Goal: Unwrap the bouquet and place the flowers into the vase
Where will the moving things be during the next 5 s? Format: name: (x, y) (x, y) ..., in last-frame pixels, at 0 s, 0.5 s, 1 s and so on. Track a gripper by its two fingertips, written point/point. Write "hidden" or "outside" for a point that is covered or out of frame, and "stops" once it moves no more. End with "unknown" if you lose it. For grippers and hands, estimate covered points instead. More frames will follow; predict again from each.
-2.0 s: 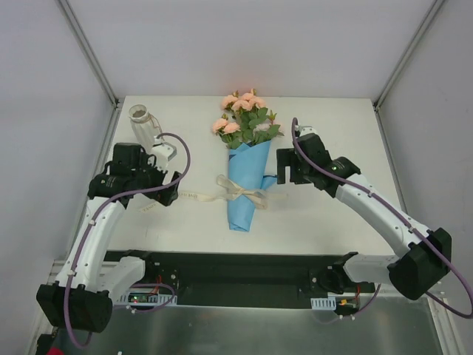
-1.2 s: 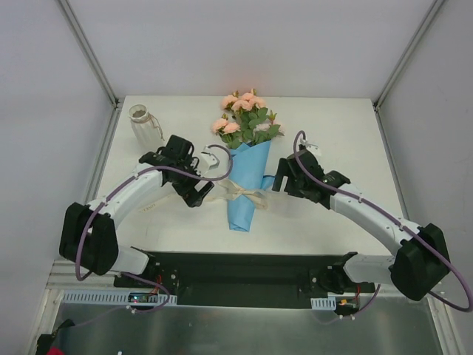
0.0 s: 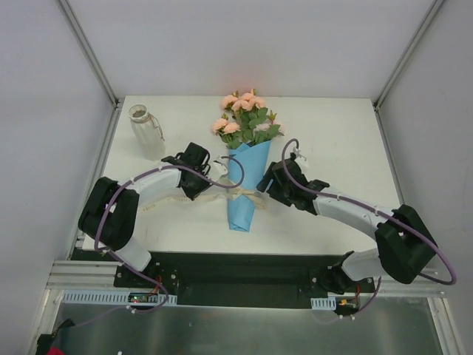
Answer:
cream ribbon: (224, 195) (223, 195) (223, 193) (222, 192) (229, 188) (233, 189) (230, 196) (236, 197) stops
robot's left gripper: (196, 195)/(197, 196) (194, 195)/(195, 196) (193, 196)/(193, 197) (191, 190)/(191, 191) (152, 170)/(153, 171) (105, 161)/(107, 161) (103, 165)/(132, 174) (131, 178)/(154, 191) (134, 186)/(156, 200) stops
robot's right gripper: (258, 186)/(275, 195) (243, 184)/(256, 194) (247, 188)/(248, 189) (260, 177)/(260, 177) (314, 165)/(314, 165) (368, 170)/(369, 171) (334, 161)/(362, 173) (243, 215)/(261, 193) (228, 231)/(238, 206) (231, 227)/(236, 203) (230, 220)/(234, 199)

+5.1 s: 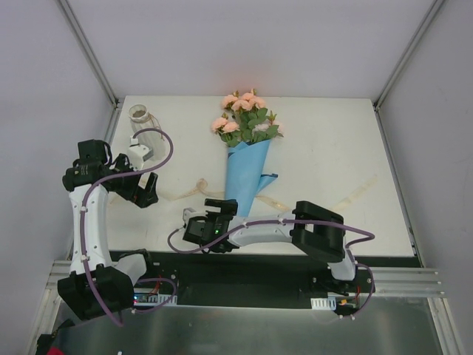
blue wrapping paper: (245, 182) (243, 180) (244, 181) (260, 186) (279, 196) (282, 199) (282, 199) (282, 199) (276, 200) (264, 204) (257, 206)
robot's left gripper: (136, 184)/(157, 198) (135, 184)/(156, 199) (132, 180)/(155, 196) (131, 176)/(153, 191) (131, 175)/(153, 190) (131, 173)/(154, 189) (129, 169)/(152, 186) (129, 166)/(152, 183) (129, 165)/(153, 179) (122, 159)/(149, 171) (138, 160)/(162, 175)
robot's right gripper: (230, 221)/(233, 200) (233, 215)/(234, 204) (243, 188)/(244, 188) (261, 201)/(289, 198) (259, 194)/(287, 194) (284, 193)/(307, 202) (284, 199)/(296, 203) (286, 199)/(296, 202) (252, 184)/(253, 184) (179, 223)/(193, 208) (226, 171)/(241, 162)

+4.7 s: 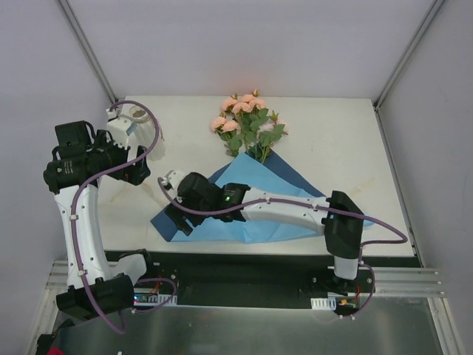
blue wrapping paper: (257, 206) (257, 206) (257, 206) (257, 206) (257, 206) (257, 206) (258, 224) (252, 240) stops
robot's left gripper: (122, 159)/(149, 171) (173, 171)/(190, 188) (210, 168)/(224, 179) (223, 174)/(229, 179) (229, 173)/(229, 173) (237, 208)/(237, 209) (211, 259)/(201, 275) (219, 164)/(220, 202) (152, 112)/(173, 131) (132, 102)/(154, 119) (144, 113)/(147, 116)
robot's right gripper: (179, 225)/(192, 208) (249, 169)/(263, 163) (271, 151)/(283, 148) (283, 144)/(292, 143) (286, 142)/(292, 143) (289, 131)/(299, 133) (271, 152)/(283, 152) (259, 173)/(271, 172) (257, 172)/(266, 172) (259, 172)/(263, 172) (263, 172)/(264, 172)

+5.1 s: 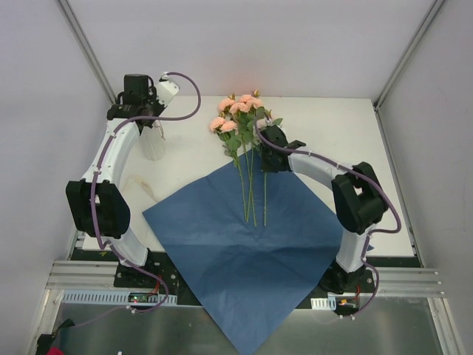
white ribbed vase: (149, 132) (165, 141) (182, 150) (187, 151) (183, 147) stops
pale pink rose stem: (267, 153) (272, 142) (278, 130) (280, 124) (279, 122) (273, 104) (256, 68) (227, 80) (198, 91) (177, 100) (182, 99)
robot's left gripper: (146, 114)/(148, 115) (152, 118)/(154, 119) (185, 137)/(187, 139) (185, 136)/(186, 139) (180, 120)/(192, 140) (177, 113)/(193, 135) (124, 85)/(158, 97) (110, 147)/(141, 148) (119, 157)/(147, 158) (119, 156)/(147, 156) (115, 147)/(144, 148)
robot's right gripper: (264, 169)/(265, 169) (271, 150)/(272, 150) (274, 149)/(275, 149) (274, 149)/(275, 149) (273, 147)/(274, 147) (272, 140)/(273, 140) (241, 82)/(242, 81) (166, 61)/(167, 60) (164, 99)/(165, 98) (168, 115)/(186, 99) (240, 150)/(262, 142)

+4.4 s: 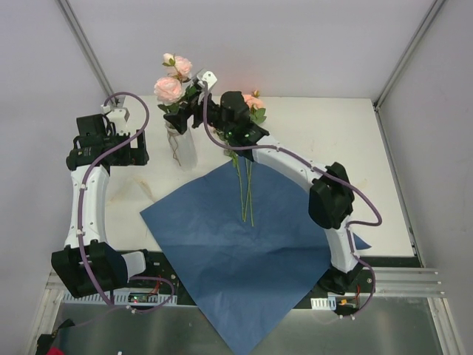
pale pink rose stem: (176, 100) (181, 99) (187, 99) stops
peach rose stem with top bud: (251, 141) (251, 141) (251, 141) (251, 141) (251, 141) (252, 139) (252, 122) (253, 113) (254, 144) (255, 163) (256, 144)
long peach rose stem: (242, 146) (242, 146) (242, 146) (242, 146) (242, 146) (242, 143) (242, 130) (243, 122) (248, 145) (251, 160) (252, 150)
robot's left gripper: (119, 156)/(147, 157) (116, 149)/(145, 150) stops
robot's right gripper: (165, 115)/(182, 98) (233, 148)/(257, 137) (254, 165)/(266, 163) (252, 158)/(261, 158) (251, 156)/(255, 156) (255, 156)/(255, 156) (264, 110)/(265, 110) (255, 149)/(256, 149) (255, 168)/(255, 168) (258, 181)/(260, 181) (264, 172)/(264, 172)

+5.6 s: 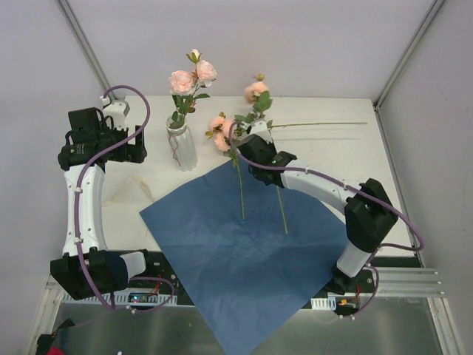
peach rose stem with top bud: (266, 139) (264, 114) (237, 79) (178, 42) (129, 45) (137, 45) (146, 52) (135, 79) (131, 81) stops
long peach rose stem: (271, 130) (261, 142) (256, 149) stops
robot's left gripper: (116, 148)/(145, 152) (121, 148)/(149, 153) (120, 146)/(149, 149) (110, 146)/(138, 142) (107, 150)/(135, 146) (112, 151)/(138, 150) (113, 153)/(140, 152) (114, 153)/(141, 153) (114, 153)/(140, 153) (114, 155)/(141, 155) (115, 157)/(141, 157)
robot's right gripper: (271, 157)/(272, 157) (259, 146)/(259, 145) (261, 89)/(262, 89) (174, 64)/(174, 63) (140, 74)/(140, 74) (149, 58)/(149, 58) (152, 72)/(153, 72) (153, 117)/(169, 102) (201, 128)/(220, 109) (253, 146)/(268, 129) (264, 150)/(274, 134)

